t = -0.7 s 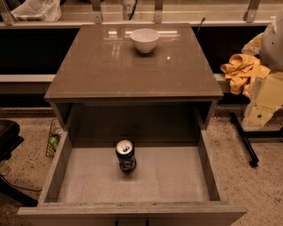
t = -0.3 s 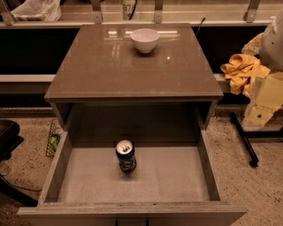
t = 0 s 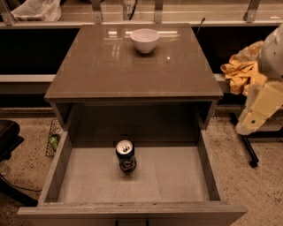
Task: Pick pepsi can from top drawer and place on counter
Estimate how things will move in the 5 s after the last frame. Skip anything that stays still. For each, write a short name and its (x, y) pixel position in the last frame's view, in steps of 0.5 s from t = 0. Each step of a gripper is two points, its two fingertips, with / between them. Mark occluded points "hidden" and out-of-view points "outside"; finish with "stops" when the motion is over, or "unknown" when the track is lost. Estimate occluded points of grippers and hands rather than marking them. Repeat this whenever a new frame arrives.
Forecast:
blue pepsi can: (126, 157) (126, 157) (126, 157) (126, 157) (126, 157) (126, 157) (126, 157) (126, 156) (123, 155) (122, 143) (117, 110)
white gripper with yellow fingers: (237, 56)/(240, 132) (207, 86)/(206, 150) (178, 97)/(173, 155) (158, 101)/(150, 156) (157, 109)/(149, 162) (148, 119)/(140, 169) (135, 129)/(129, 171) (123, 137)/(119, 168) (118, 141)/(113, 163) (117, 128)/(111, 151) (113, 95)/(104, 116)

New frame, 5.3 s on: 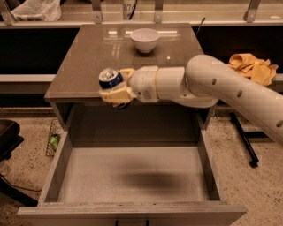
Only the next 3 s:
blue pepsi can: (115, 89) (97, 60) (82, 45) (87, 51) (92, 57) stops
white gripper with yellow fingers: (111, 73)/(100, 94) (95, 45)/(82, 62) (82, 33)/(68, 44) (87, 39)/(73, 50) (91, 45)/(78, 56) (91, 45)/(78, 55) (89, 45)/(74, 56)

